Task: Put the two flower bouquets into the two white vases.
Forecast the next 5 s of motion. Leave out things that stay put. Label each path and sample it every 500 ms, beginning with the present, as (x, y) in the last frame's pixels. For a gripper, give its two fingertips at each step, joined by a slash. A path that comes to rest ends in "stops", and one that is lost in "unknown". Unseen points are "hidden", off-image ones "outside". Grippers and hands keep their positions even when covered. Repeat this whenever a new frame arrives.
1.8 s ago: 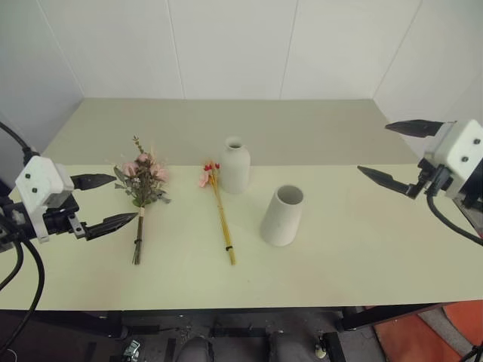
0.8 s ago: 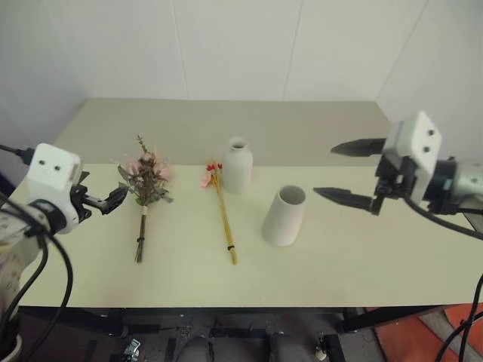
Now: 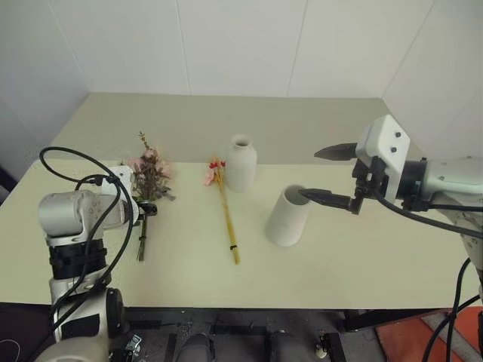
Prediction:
pink rose bouquet: (143, 189) (147, 181) (94, 66) (116, 49) (153, 35) (195, 45) (222, 47) (246, 70) (257, 89) (255, 92) (260, 92)
left gripper: (127, 207)/(155, 209) (140, 202)/(149, 203) (125, 98)/(132, 96) (151, 69)/(155, 66) (184, 54)/(188, 51) (215, 75)/(220, 72) (236, 82)/(241, 81) (239, 91)/(253, 98) (217, 107)/(240, 114) (190, 139)/(217, 141) (207, 180)/(232, 184)
right gripper: (314, 155)/(298, 191) (318, 157)/(301, 192) (328, 150)/(307, 183) (343, 161)/(317, 191) (351, 165)/(323, 195) (356, 161)/(327, 192) (361, 160)/(329, 189) (367, 160)/(334, 189) (369, 161)/(337, 189) (368, 158)/(337, 187) (366, 154)/(338, 183)

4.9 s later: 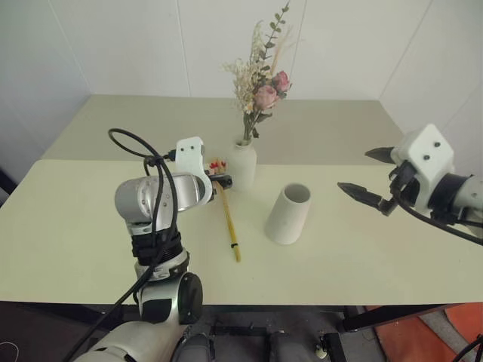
yellow wheat bouquet with red flowers: (220, 202) (220, 202) (220, 202) (194, 175) (159, 98) (248, 43) (308, 65) (302, 99) (281, 137) (279, 142) (280, 142)
left gripper: (205, 178)/(232, 182) (213, 188)/(233, 190) (220, 198)/(233, 199) (200, 181)/(209, 182) (166, 106)/(172, 105) (250, 41)/(254, 39) (312, 95)/(317, 97) (312, 130)/(319, 132) (267, 140)/(277, 160) (187, 129)/(202, 167) (146, 116)/(165, 160)
right gripper: (365, 154)/(337, 183) (369, 154)/(342, 184) (374, 154)/(347, 185) (382, 155)/(354, 186) (393, 160)/(364, 191) (410, 179)/(382, 210) (424, 189)/(395, 220) (430, 189)/(399, 218) (431, 189)/(401, 218) (433, 181)/(406, 210) (430, 176)/(404, 206)

